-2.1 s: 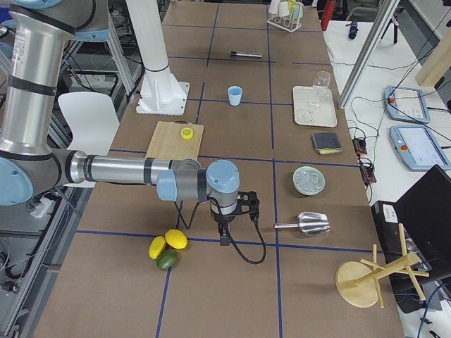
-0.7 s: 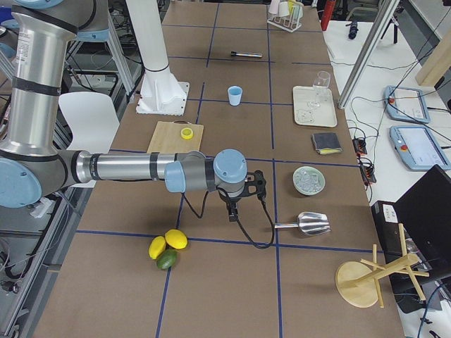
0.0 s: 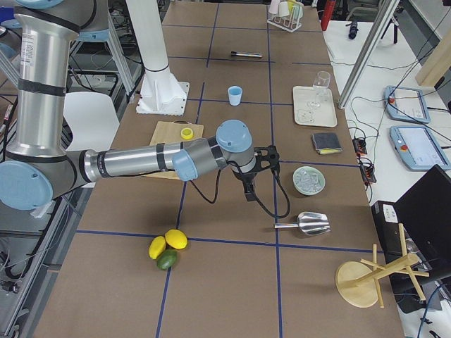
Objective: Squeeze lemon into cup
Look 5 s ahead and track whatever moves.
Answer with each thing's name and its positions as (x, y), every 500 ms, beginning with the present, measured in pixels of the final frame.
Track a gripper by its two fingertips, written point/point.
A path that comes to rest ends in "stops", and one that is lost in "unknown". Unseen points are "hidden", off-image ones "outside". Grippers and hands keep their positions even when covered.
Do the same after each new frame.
robot's right gripper: (250, 171)/(253, 195) (246, 145)/(253, 165) (227, 120)/(229, 137) (207, 118)/(207, 133) (197, 121)/(196, 135) (191, 124)/(191, 137) (189, 126)/(189, 139) stops

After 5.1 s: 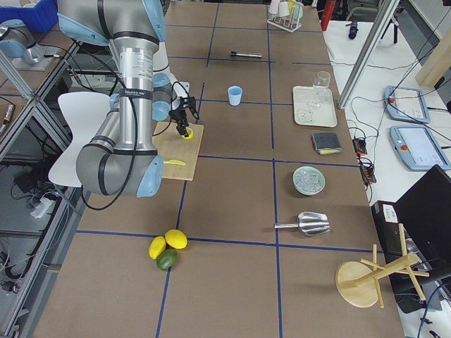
yellow lemon slice: (187, 132) (187, 132) (188, 132) (188, 132) (189, 132) (189, 132) (190, 127) (192, 124) (200, 119) (210, 109) (223, 96)
robot's right gripper: (188, 127)/(187, 138) (187, 127)/(187, 137) (186, 128)/(186, 139) (186, 130)/(186, 140) (186, 131)/(186, 140) (187, 130)/(187, 139) (188, 125)/(187, 134) (190, 123)/(190, 130) (196, 120)/(196, 127) (206, 111)/(206, 117) (221, 96)/(221, 102)

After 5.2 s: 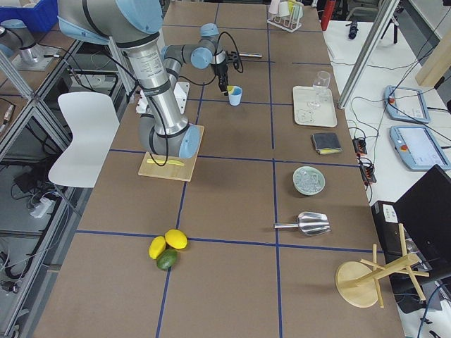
yellow lemon slice: (229, 89) (232, 87) (236, 85) (237, 84) (237, 84) hidden hidden hidden hidden hidden hidden
robot's left gripper: outside outside outside outside outside outside outside outside outside/(265, 4) (267, 21)/(262, 25) (260, 40)/(258, 45)
robot's right gripper: (227, 89)/(227, 95) (234, 83)/(234, 88) (235, 85)/(234, 90) (235, 86)/(234, 90) (235, 84)/(234, 90) (235, 81)/(234, 90) (246, 81)/(248, 91) (267, 97)/(273, 109) (278, 134)/(285, 149) (264, 178)/(270, 198) (256, 198)/(264, 219)

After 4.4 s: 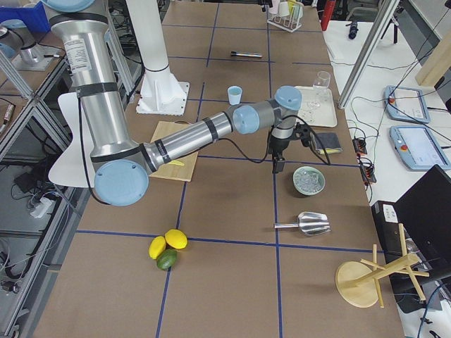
steel muddler with black tip: (247, 54) (247, 54) (247, 54) (247, 54) (247, 54) (247, 54) (247, 54) (247, 53) (248, 51) (256, 49) (260, 50)
robot's left gripper: (268, 16)/(262, 21) (261, 37)/(258, 42) (261, 45)/(260, 50) (261, 47)/(260, 52) (259, 51)/(257, 56) (256, 53)/(255, 58) (255, 55)/(254, 60) (255, 56)/(254, 59) (257, 54)/(256, 56) (264, 52)/(261, 53) (269, 46)/(265, 47)
robot's right gripper: (266, 170)/(271, 189) (256, 197)/(264, 218) (255, 199)/(263, 221) (254, 200)/(261, 222) (252, 202)/(260, 224) (250, 204)/(257, 226) (249, 205)/(257, 227) (249, 205)/(256, 227) (249, 205)/(256, 228) (248, 206)/(255, 229) (246, 209)/(252, 232)

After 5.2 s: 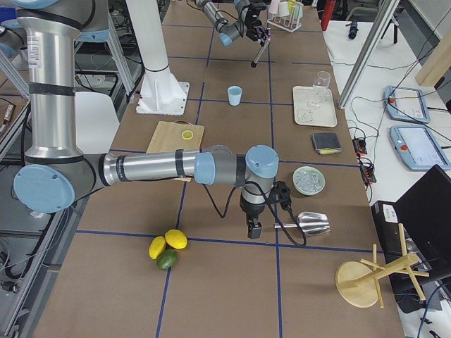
steel muddler with black tip: (261, 52) (253, 60) (245, 68) (239, 76) (238, 82) (237, 84) (243, 75) (251, 66) (257, 59) (257, 53) (257, 48)
robot's left gripper: (268, 46)/(264, 47) (259, 47)/(254, 47) (245, 60)/(240, 60) (244, 67)/(239, 67) (242, 73)/(237, 74) (242, 76)/(237, 77) (245, 70)/(240, 71) (254, 57)/(250, 57) (265, 53)/(261, 53) (269, 58)/(266, 58) (270, 48)/(269, 49)
robot's right gripper: (246, 211)/(251, 234) (240, 220)/(245, 246) (236, 224)/(241, 250) (236, 224)/(241, 250) (237, 224)/(241, 250) stops

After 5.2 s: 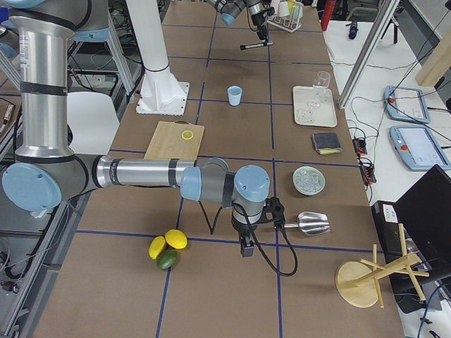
steel muddler with black tip: (256, 45) (252, 43) (252, 44) (253, 44) (249, 49) stops
robot's left gripper: (267, 46)/(265, 47) (261, 43)/(260, 44) (259, 43)/(259, 45) (261, 45)/(261, 47) (257, 51)/(256, 54) (255, 52)/(254, 56) (262, 41)/(258, 49) (274, 9)/(270, 17) outside outside outside

